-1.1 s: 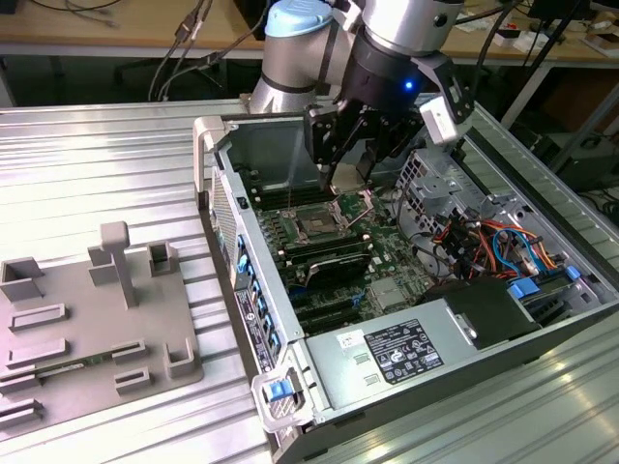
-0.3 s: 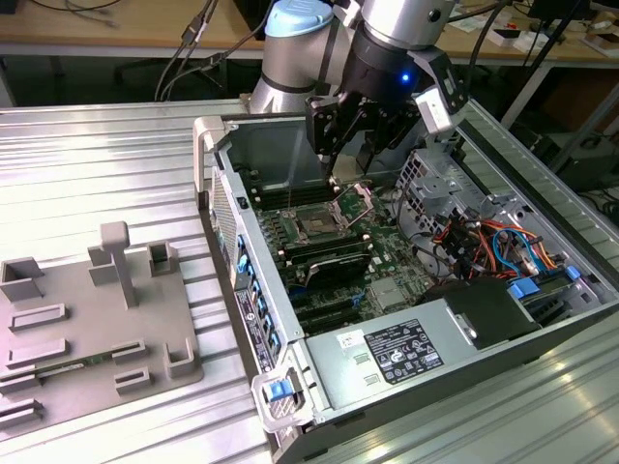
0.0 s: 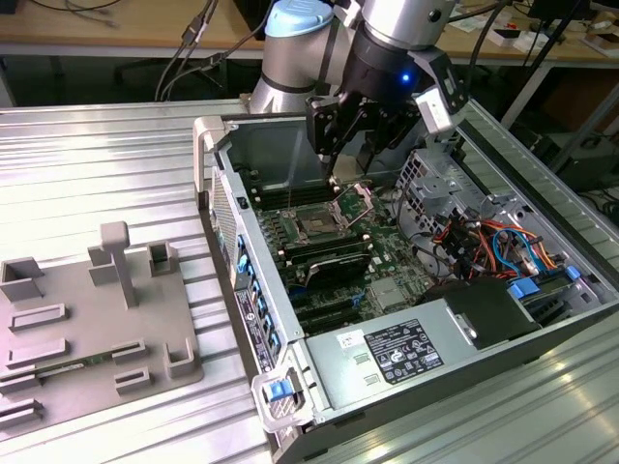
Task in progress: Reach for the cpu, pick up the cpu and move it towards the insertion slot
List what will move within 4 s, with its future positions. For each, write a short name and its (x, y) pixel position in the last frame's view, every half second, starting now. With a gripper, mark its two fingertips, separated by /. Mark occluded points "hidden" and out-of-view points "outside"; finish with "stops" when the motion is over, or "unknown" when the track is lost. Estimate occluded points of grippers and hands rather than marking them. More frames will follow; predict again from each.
square silver CPU chip: (346, 170) (349, 165) (348, 159) (343, 155) (339, 149) (338, 144) (340, 140) (342, 137) (343, 135)
gripper: (358, 172)/(327, 175) (360, 167)/(330, 170) (359, 167)/(329, 170) (353, 158)/(324, 161) (348, 153)/(319, 155) (347, 148)/(319, 150) (349, 144)/(321, 146) (353, 140)/(325, 142) (354, 140)/(325, 142)

